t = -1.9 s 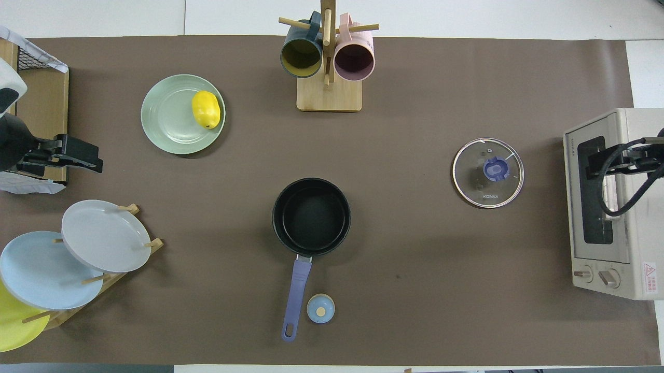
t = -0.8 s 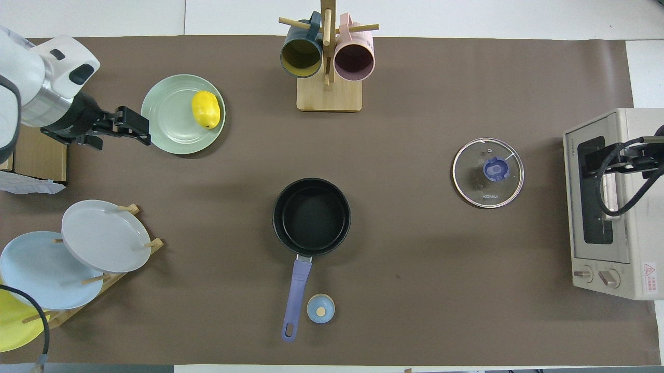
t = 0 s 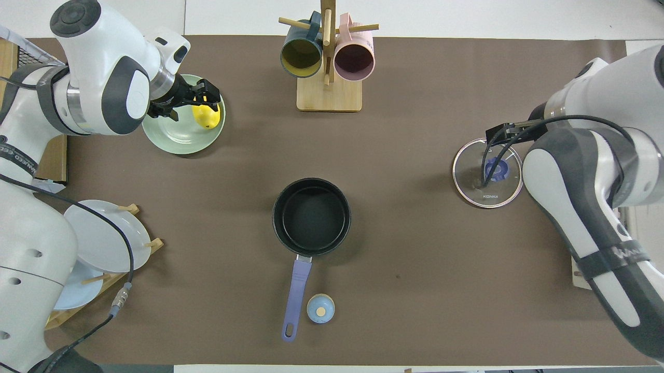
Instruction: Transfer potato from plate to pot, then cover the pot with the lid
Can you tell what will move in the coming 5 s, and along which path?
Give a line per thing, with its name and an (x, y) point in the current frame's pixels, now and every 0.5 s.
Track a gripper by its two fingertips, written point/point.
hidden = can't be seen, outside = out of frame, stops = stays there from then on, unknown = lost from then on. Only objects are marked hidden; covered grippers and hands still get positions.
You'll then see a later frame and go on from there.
yellow potato: (206, 111) (206, 111) (197, 111) (203, 127) (260, 187) (308, 221) (310, 226) (314, 234) (312, 234) (307, 233) (306, 231)
glass lid with blue knob: (488, 173) (488, 173) (488, 173) (488, 173) (488, 173) (492, 170) (498, 164) (479, 170) (457, 177) (442, 176) (379, 187)
robot's left gripper: (214, 102)/(179, 111) (216, 99)/(183, 109) (209, 104)/(188, 110) (192, 105)/(167, 114) (288, 177)/(262, 186) (318, 208)/(294, 214) (320, 215)/(297, 219) (327, 224)/(304, 227) (329, 223)/(299, 227) (299, 202)/(258, 209) (175, 169)/(129, 175)
robot's right gripper: (518, 146)/(479, 150) (513, 158)/(476, 164) (514, 167)/(478, 172) (511, 166)/(478, 174) (506, 167)/(481, 173) (507, 164)/(482, 171) (537, 150)/(508, 158) (495, 162)/(464, 168) (476, 167)/(445, 172) (473, 169)/(442, 174) (401, 179)/(370, 181)

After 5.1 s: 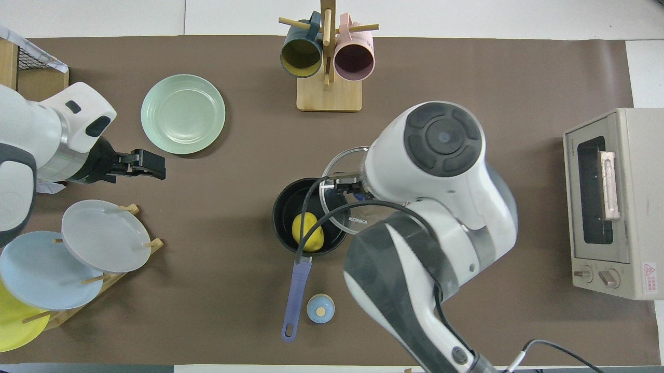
glass lid with blue knob: (363, 191) (315, 214) (311, 218) (311, 218) (311, 218) hidden hidden (311, 218) stops
robot's left gripper: (160, 171)/(114, 176) (121, 187)/(73, 188) (113, 182)/(61, 181) (117, 181)/(66, 182) (115, 179)/(63, 179) (109, 171)/(56, 172) stops
robot's right gripper: (384, 187)/(352, 188) (326, 217)/(296, 217) (325, 214)/(296, 214) (326, 215)/(297, 215) (324, 216)/(296, 217) (324, 215)/(295, 217) (330, 211)/(288, 213) (384, 175)/(337, 174) (513, 145)/(458, 145) (547, 159)/(490, 159) (606, 161)/(549, 161)

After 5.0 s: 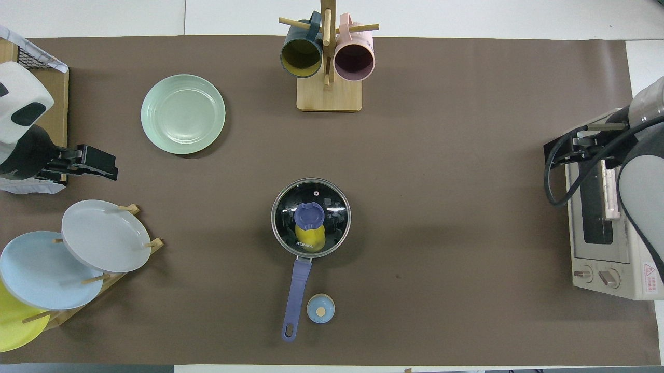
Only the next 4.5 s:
robot's right gripper: (606, 161)/(549, 162) (605, 180)/(549, 181) (620, 172)/(562, 171) (620, 171)/(563, 171) (633, 172)/(575, 170) (631, 172)/(574, 170) (635, 172)/(578, 170) (638, 170)/(580, 168) stops

